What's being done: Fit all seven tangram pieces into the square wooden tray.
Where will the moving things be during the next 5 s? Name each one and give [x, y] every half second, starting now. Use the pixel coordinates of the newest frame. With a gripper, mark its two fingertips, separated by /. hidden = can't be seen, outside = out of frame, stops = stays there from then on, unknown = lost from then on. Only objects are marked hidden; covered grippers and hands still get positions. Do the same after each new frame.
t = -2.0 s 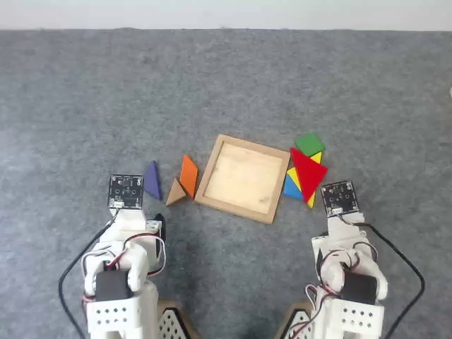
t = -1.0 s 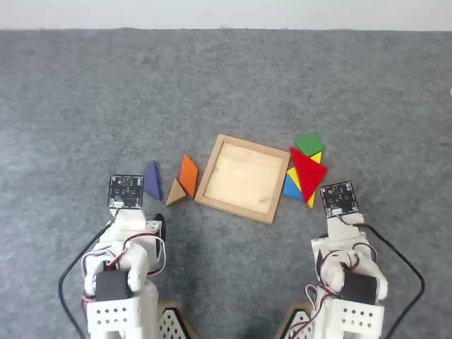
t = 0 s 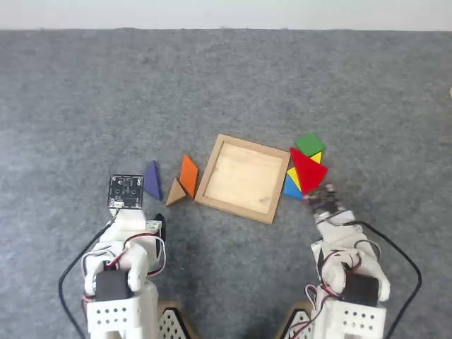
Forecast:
large red triangle: [308, 173] [308, 173] [308, 173] [308, 173] [308, 173] [308, 173] [304, 177] [301, 174] [257, 173] [227, 173] [230, 174]
small blue triangle: [291, 189] [291, 189] [291, 191] [289, 197] [288, 196] [288, 196] [286, 199] stops
right gripper: [327, 226]/[337, 223] [325, 192]/[360, 180] [306, 162]/[338, 155] [297, 177]/[326, 168] [296, 176]/[325, 165] [296, 176]/[324, 165] [297, 178]/[315, 170] [294, 174]/[313, 167] [251, 174]/[269, 167] [220, 173]/[240, 168] [228, 173]/[248, 169]

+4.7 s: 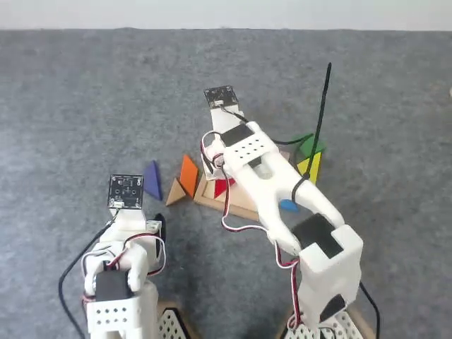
large red triangle: [227, 172] [231, 175] [236, 178] [236, 179] [231, 178] [227, 177] [230, 178] [238, 183] [246, 189] stops
large yellow triangle: [307, 177] [307, 177] [307, 177] [307, 177] [307, 177] [307, 177] [307, 177] hidden hidden hidden [317, 176]
square wooden tray: [242, 179] [242, 179] [242, 179] [242, 179] [242, 179] [242, 179] [242, 179] [251, 183] [259, 186] stops
small blue triangle: [286, 201] [286, 201] [286, 201] [286, 201] [286, 201] [286, 201] hidden [307, 203] [309, 202] stops
right gripper: [219, 172]/[240, 168] [232, 173]/[251, 170] [245, 174]/[262, 171] [244, 174]/[261, 171] [234, 175]/[250, 170] [223, 176]/[240, 169] [250, 185]/[264, 181] [278, 193]/[291, 189] [297, 186]/[309, 183] [302, 177]/[318, 175] [301, 174]/[324, 171]

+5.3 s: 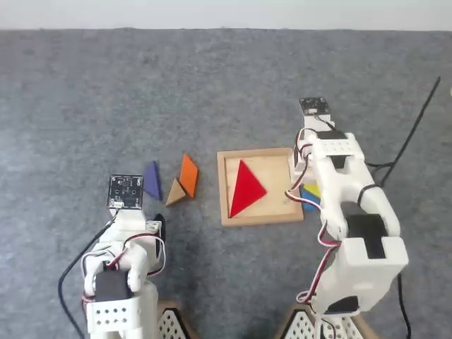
large yellow triangle: [316, 178] hidden hidden [311, 178] [304, 164] [304, 166] [304, 163] [312, 162] [320, 161] [324, 161] [325, 162]
square wooden tray: [259, 186] [257, 187] [255, 187] [254, 186] stops
small blue triangle: [310, 203] [308, 206] [308, 207] [308, 208] [308, 212] stops
right gripper: [301, 178]/[329, 174] [299, 187]/[328, 182] [298, 184]/[324, 179] [298, 179]/[319, 174] [299, 167]/[314, 162] [290, 164]/[305, 163] [286, 155]/[301, 155] [298, 156]/[314, 157] [309, 155]/[327, 158] [316, 150]/[334, 157] [321, 145]/[339, 158]

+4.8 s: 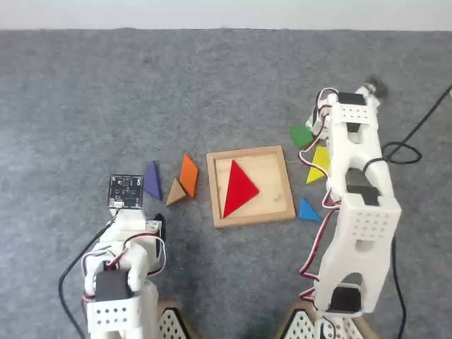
large yellow triangle: [326, 161] [325, 163] [322, 167] [318, 172] [317, 172] [315, 168] [326, 160] [346, 161] [364, 163] stops
right gripper: [321, 143]/[338, 156] [321, 147]/[340, 162] [313, 152]/[341, 163] [301, 157]/[340, 162] [298, 163]/[338, 167] [302, 158]/[331, 165] [311, 157]/[336, 162] [341, 176]/[361, 168] [367, 192]/[383, 174] [354, 179]/[381, 173] [340, 167]/[379, 171]

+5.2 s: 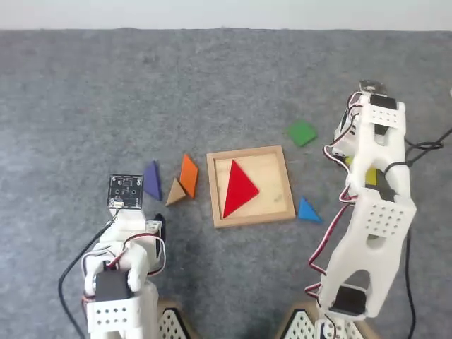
large red triangle: [238, 190] [238, 190] [238, 190] [238, 190] [238, 190] [238, 190] [238, 190] [238, 190] [238, 190] [236, 190] [229, 189]
large yellow triangle: [365, 164] [365, 164] [365, 164] [366, 164] [368, 164] [357, 157] [303, 147] [281, 143] hidden [266, 160] hidden
right gripper: [340, 164]/[379, 172] [341, 158]/[379, 172] [343, 157]/[379, 172] [345, 157]/[379, 171] [347, 162]/[380, 171] [334, 153]/[371, 160] [282, 153]/[314, 145] [261, 156]/[287, 139] [257, 172]/[273, 147] [254, 181]/[265, 152] [244, 185]/[257, 156]

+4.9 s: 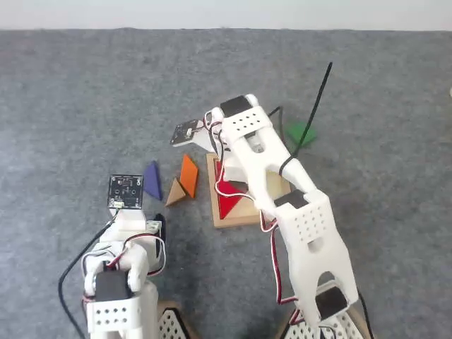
left gripper: [131, 216]/[159, 214] [131, 216]/[159, 214] [131, 216]/[159, 214] [131, 216]/[159, 214] [131, 216]/[159, 214] [131, 216]/[159, 214] [131, 216]/[159, 214] [131, 216]/[159, 214] [131, 216]/[159, 214] [129, 211]/[155, 209] [126, 202]/[150, 201]
right gripper: [244, 185]/[257, 156] [244, 185]/[257, 155] [244, 184]/[257, 150] [246, 177]/[260, 146] [250, 170]/[266, 145] [254, 163]/[271, 141] [275, 151]/[295, 132] [309, 154]/[331, 140] [318, 197]/[342, 187] [326, 218]/[349, 211] [332, 224]/[353, 218]

